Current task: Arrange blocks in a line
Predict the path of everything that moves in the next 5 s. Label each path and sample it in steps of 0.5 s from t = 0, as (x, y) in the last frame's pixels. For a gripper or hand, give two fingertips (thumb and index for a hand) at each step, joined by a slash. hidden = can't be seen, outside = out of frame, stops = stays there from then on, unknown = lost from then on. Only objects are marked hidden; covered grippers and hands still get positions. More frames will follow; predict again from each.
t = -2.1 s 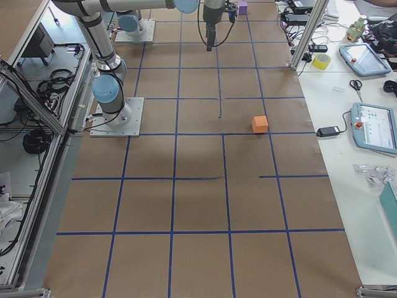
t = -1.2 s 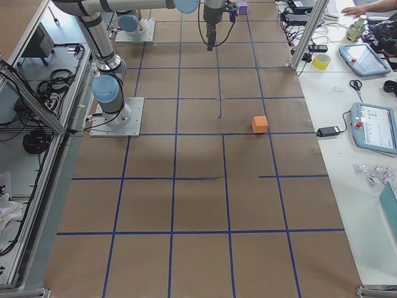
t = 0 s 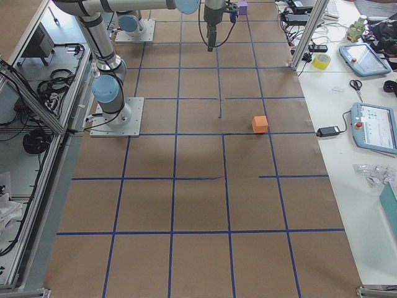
orange block: (260, 124) (260, 124) (260, 124) (260, 124) (260, 124) (260, 124) (260, 124) (260, 124) (260, 124) (260, 124) (260, 113)
human hand: outside (347, 20)/(342, 17) (347, 15)/(341, 11) (346, 9)/(340, 5) (347, 6)/(339, 2) (349, 7)/(341, 3) outside outside outside outside outside
robot's right gripper: (209, 39)/(210, 51) (209, 38)/(210, 51) (210, 38)/(211, 51) (217, 45)/(217, 58) (235, 62)/(236, 76) (248, 87)/(252, 101) (257, 106)/(262, 120) (258, 113)/(262, 126) (258, 117)/(262, 130) (258, 118)/(262, 131) (260, 119)/(262, 127)

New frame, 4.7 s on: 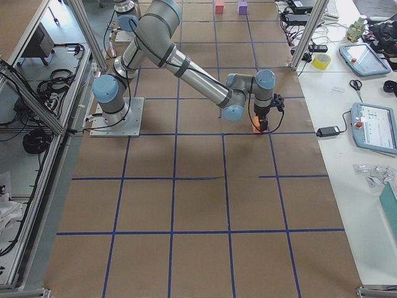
orange block: (260, 124) (260, 107) (258, 89) (251, 69) (246, 57) (245, 57) stops
human hand: outside outside outside outside (360, 11)/(356, 6) (366, 19)/(361, 17) (371, 28)/(367, 28) (374, 33)/(371, 34) stops
robot's right gripper: (258, 120)/(261, 130) (261, 114)/(263, 122) (256, 84)/(257, 92) (247, 63)/(247, 70) (245, 54)/(246, 61) (242, 55)/(244, 62) (243, 56)/(244, 62) (243, 55)/(245, 62) (243, 50)/(245, 60) (245, 44)/(247, 55) (239, 36)/(241, 48)

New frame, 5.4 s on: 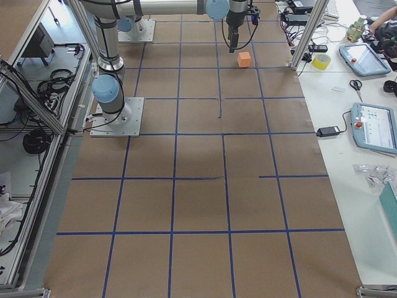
orange block: (244, 60) (244, 60) (244, 60) (245, 59) (245, 59) (246, 58) (246, 58) (246, 59) (246, 56) (247, 46) (248, 36)
robot's left gripper: (228, 5)/(231, 10) (237, 30)/(241, 37) (241, 45)/(246, 53) (243, 52)/(247, 60) (245, 55)/(248, 60) (248, 50)/(251, 56) (247, 51)/(250, 57) (247, 52)/(250, 58) (246, 51)/(250, 58) (246, 52)/(250, 58) (250, 31)/(252, 35)
robot's right gripper: (230, 40)/(232, 52) (225, 44)/(226, 56) (229, 44)/(229, 56) (221, 38)/(221, 52) (215, 40)/(214, 54) (212, 41)/(212, 54) stops

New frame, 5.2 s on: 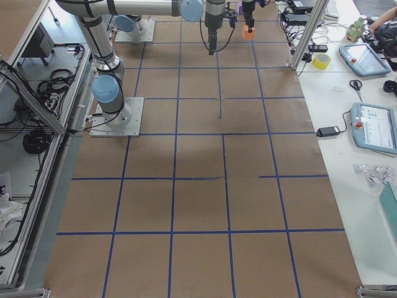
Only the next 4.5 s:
orange block: (248, 32) hidden hidden hidden (231, 5) stops
robot's left gripper: (249, 17)/(251, 21) outside outside outside (233, 0)/(234, 3) (232, 3)/(233, 5) (232, 3)/(232, 5) (232, 2)/(233, 5) outside outside

